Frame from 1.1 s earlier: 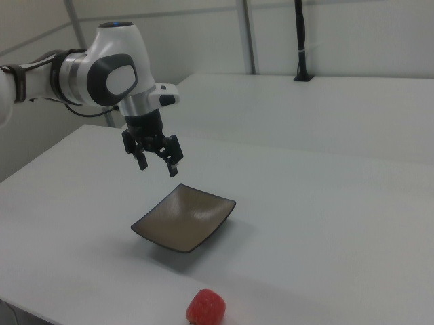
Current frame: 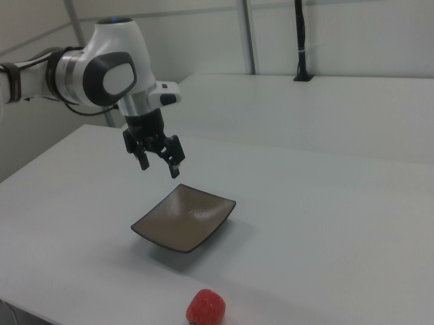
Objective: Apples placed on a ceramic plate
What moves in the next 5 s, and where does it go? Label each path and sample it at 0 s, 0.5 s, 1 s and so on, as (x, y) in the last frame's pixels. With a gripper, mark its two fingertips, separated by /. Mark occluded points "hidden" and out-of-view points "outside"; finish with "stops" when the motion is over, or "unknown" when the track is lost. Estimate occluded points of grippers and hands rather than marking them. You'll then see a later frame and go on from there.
red apple: (205, 309) (205, 309) (205, 309) (205, 309) (205, 309) (206, 305) (207, 300) (208, 270) (203, 227) (191, 226) (189, 220)
gripper: (175, 178)/(148, 170) (170, 210)/(140, 200) (204, 265)/(167, 258) (217, 293)/(180, 284) (220, 307)/(184, 297) (219, 318)/(186, 309) (217, 319)/(190, 311) (224, 286)/(197, 279) (209, 227)/(186, 218) (201, 226)/(174, 216) (201, 225)/(172, 215)

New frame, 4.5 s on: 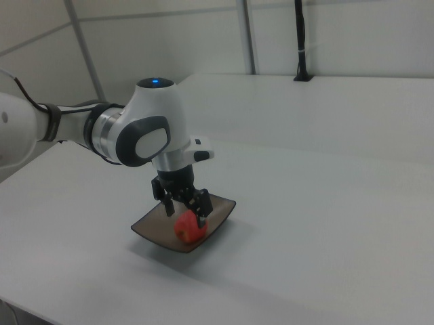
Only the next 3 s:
red apple: (191, 226) (189, 220) (187, 214) (185, 210) (183, 210) (183, 213) (182, 215)
gripper: (201, 226)/(173, 216) (201, 225)/(172, 215) (204, 207)/(176, 197) (164, 175)/(136, 168) (159, 183)/(132, 177) (166, 184)/(139, 177) (169, 184)/(142, 176)

